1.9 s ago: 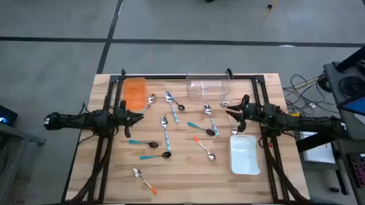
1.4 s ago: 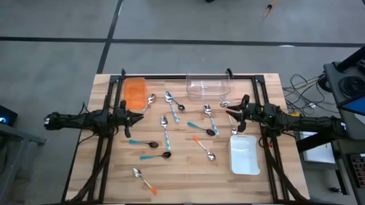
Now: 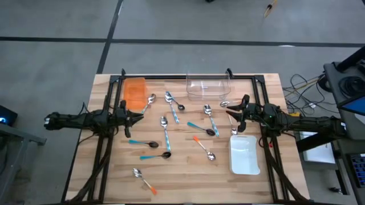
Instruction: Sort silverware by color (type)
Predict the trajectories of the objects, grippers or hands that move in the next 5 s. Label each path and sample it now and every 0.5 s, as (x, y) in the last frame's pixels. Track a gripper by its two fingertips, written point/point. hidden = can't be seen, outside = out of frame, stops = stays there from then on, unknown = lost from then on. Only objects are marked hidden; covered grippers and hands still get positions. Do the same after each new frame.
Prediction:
robot's left gripper: (143, 115)/(144, 116) (143, 115)/(144, 117) (143, 114)/(144, 116) (143, 113)/(143, 115) (131, 101)/(131, 102) (129, 97)/(129, 98) (130, 97)/(131, 99) (150, 101)/(150, 103) (158, 106)/(158, 108) stops
robot's right gripper: (225, 112)/(225, 109) (225, 112)/(225, 109) (225, 112)/(225, 109) (225, 111)/(225, 109) (219, 109)/(219, 107) (218, 113)/(220, 111) (213, 111)/(215, 110) (210, 113)/(213, 112) (208, 115)/(210, 113) (204, 120)/(206, 118) (195, 119)/(197, 117)

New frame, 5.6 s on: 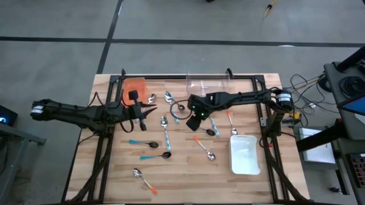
black spoon with teal handle: (202, 129) (202, 129) (202, 129) (202, 129) (200, 127) (195, 120) (200, 121) (213, 120) (224, 133) (232, 144) (236, 145)
robot's left gripper: (157, 105)/(157, 107) (157, 105)/(157, 106) (157, 105)/(157, 107) (157, 105)/(157, 107) (157, 105)/(157, 107) (157, 105)/(157, 106) (159, 109)/(160, 110) (162, 115)/(162, 116) stops
robot's right gripper: (191, 122)/(194, 119) (192, 129)/(194, 123) (192, 128)/(194, 123) (192, 127)/(194, 124) (192, 125)/(192, 124) (192, 116)/(193, 116) (199, 117)/(199, 117) (209, 115)/(210, 115) (227, 133)/(228, 133) (234, 142)/(234, 141) (238, 145)/(238, 144)

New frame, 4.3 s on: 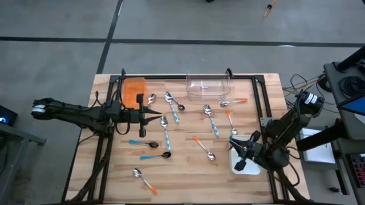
black spoon with teal handle: (231, 143) (235, 144) (238, 145) (238, 144) (237, 143) (236, 142) (237, 142) (240, 149) (243, 155) stops
robot's left gripper: (162, 114)/(162, 115) (162, 113)/(162, 115) (161, 112)/(161, 114) (160, 109)/(160, 111) (159, 109)/(160, 110) (159, 109)/(160, 110) (159, 108)/(159, 110) (159, 108)/(159, 110) (159, 108)/(159, 110) (159, 108)/(159, 110) (161, 104)/(161, 106)
robot's right gripper: (230, 140)/(231, 140) (237, 143)/(237, 143) (237, 143)/(238, 142) (237, 143)/(237, 142) (235, 140)/(236, 139) (235, 140)/(236, 138) (235, 141)/(236, 138) (235, 143)/(236, 140) (235, 146)/(236, 143) (228, 135)/(230, 133) (215, 130)/(216, 128)

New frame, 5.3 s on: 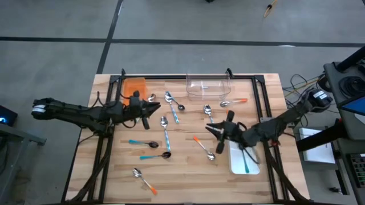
robot's left gripper: (160, 103)/(161, 105) (160, 107)/(161, 108) (161, 115)/(162, 116) (151, 143)/(151, 144) (148, 145)/(149, 148) (148, 146)/(149, 150) (146, 156)/(147, 162) (145, 167)/(145, 175) (147, 176)/(146, 185) stops
robot's right gripper: (205, 127)/(206, 125) (212, 124)/(213, 123) (216, 124)/(217, 122) (221, 123)/(221, 121) (221, 121)/(221, 120) stops

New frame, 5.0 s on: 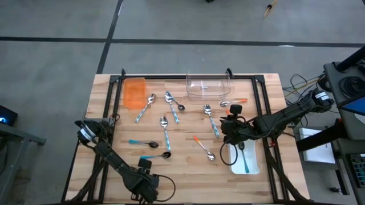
silver spoon with orange handle: hidden hidden (148, 176) (155, 151) (151, 110) hidden hidden hidden hidden hidden hidden
robot's left gripper: (145, 177)/(143, 183) (143, 180)/(143, 181) (145, 180)/(145, 180) (154, 150)/(154, 150) (152, 109)/(152, 109) (147, 97)/(147, 97) (137, 90)/(137, 90) (133, 86)/(133, 86) (133, 88)/(133, 88) (134, 90)/(134, 90) (134, 91)/(134, 91)

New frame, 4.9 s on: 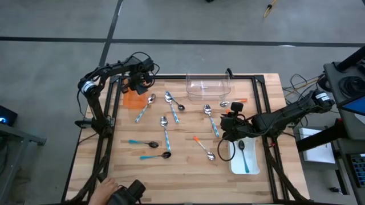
robot's left gripper: (134, 91)/(134, 91) (134, 91)/(134, 91) (134, 89)/(133, 89) (139, 86)/(139, 86) (154, 103)/(154, 103) (176, 116)/(176, 116) (176, 113)/(176, 113) (164, 106)/(164, 106) stops
robot's right gripper: (221, 117)/(221, 115) (221, 117)/(221, 115) (221, 117)/(221, 115) (221, 117)/(221, 115) (216, 118)/(216, 116) (213, 120)/(214, 119) (209, 121)/(209, 120) (206, 114)/(207, 113) (198, 108)/(199, 107) (204, 114)/(205, 113) (211, 118)/(212, 117)

